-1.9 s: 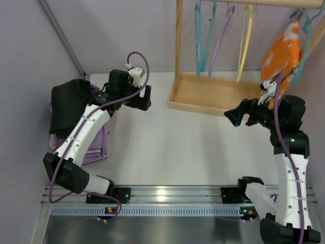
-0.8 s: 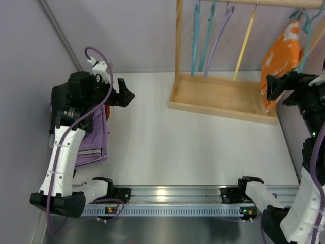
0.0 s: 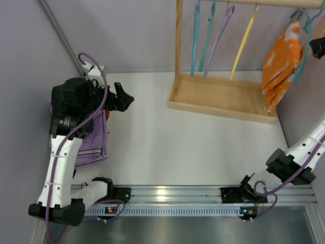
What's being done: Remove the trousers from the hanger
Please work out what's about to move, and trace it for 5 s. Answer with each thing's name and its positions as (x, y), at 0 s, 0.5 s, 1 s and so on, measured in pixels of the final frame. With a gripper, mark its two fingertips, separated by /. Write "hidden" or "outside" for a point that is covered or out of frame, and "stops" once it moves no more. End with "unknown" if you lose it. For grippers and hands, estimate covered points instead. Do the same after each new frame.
orange tie-dye trousers: (281, 65) (280, 65) (280, 65) (279, 59) (273, 63) (257, 81) (245, 104) (245, 117) (246, 120) (247, 119) (246, 122)
teal plastic hanger: (304, 42) (303, 42) (302, 43) (302, 39) (294, 44) (278, 65) (267, 89) (266, 101) (268, 104) (267, 103) (265, 106)
robot's left gripper: (116, 94)/(133, 99) (117, 95)/(133, 99) (118, 95)/(135, 99) (120, 95)/(136, 99) (119, 92)/(136, 96) (122, 94)/(137, 103) (155, 109)/(167, 128) (197, 126)/(206, 147) (225, 126)/(234, 146) (230, 124)/(239, 139) (233, 121)/(243, 140)
robot's right gripper: (313, 41)/outside (300, 36)/(310, 45) (292, 34)/(294, 40) (294, 28)/(293, 29) (292, 27)/(292, 27) (273, 58)/(273, 58) (253, 91)/(253, 91) (258, 92)/(258, 92) (261, 91)/(260, 91) (261, 89)/(261, 89) (258, 95)/(257, 95)

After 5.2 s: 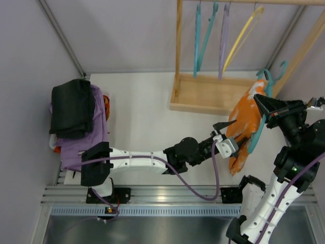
orange tie-dye trousers: (246, 125) (243, 121) (239, 118) (234, 119) (234, 116) (207, 94) (159, 80) (94, 80) (40, 117) (44, 126) (63, 107)
teal plastic hanger: (263, 107) (261, 106) (258, 106) (251, 110) (250, 111) (252, 113) (253, 115) (254, 114) (254, 112) (255, 110) (259, 103)
robot's left gripper: (236, 120)/(246, 137) (238, 112)/(248, 129) (242, 114)/(242, 115) (235, 109)/(236, 110) (237, 95)/(237, 97) (218, 72)/(220, 73) (148, 45)/(150, 46) (66, 46)/(68, 46) outside (2, 103)/(4, 102) (48, 71)/(50, 71)
robot's right gripper: (257, 95)/(257, 95) (254, 94)/(253, 94) (252, 93)/(252, 93) (243, 104)/(243, 104) (245, 107)/(245, 107) (246, 110)/(246, 110) (248, 110)/(248, 110) (249, 109)/(249, 109) (249, 107)/(249, 107) (249, 105)/(249, 106) (252, 99)/(252, 99)

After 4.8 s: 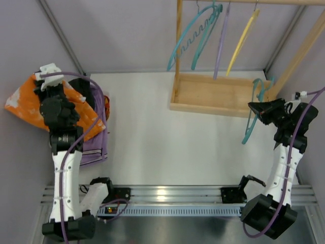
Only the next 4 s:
orange tie-dye trousers: (55, 108) (77, 106) (79, 104) stops
teal plastic hanger: (255, 108) (266, 93) (271, 81) (281, 56) (285, 37) (281, 37) (284, 39) stops
robot's left gripper: (34, 80)/(36, 79) (71, 73)/(72, 73) (71, 67)/(93, 67) (74, 62)/(98, 65) (77, 65)/(101, 69) (78, 68)/(101, 71) (85, 75)/(106, 77) (131, 89)/(147, 99) (143, 99)/(159, 109)
robot's right gripper: (250, 104)/(250, 104) (258, 90)/(258, 90) (261, 83)/(261, 83) (274, 51)/(274, 51) (277, 27)/(277, 27) (272, 29)/(272, 31) (275, 32)/(281, 46) (274, 66)/(288, 75) (236, 108)/(253, 104)

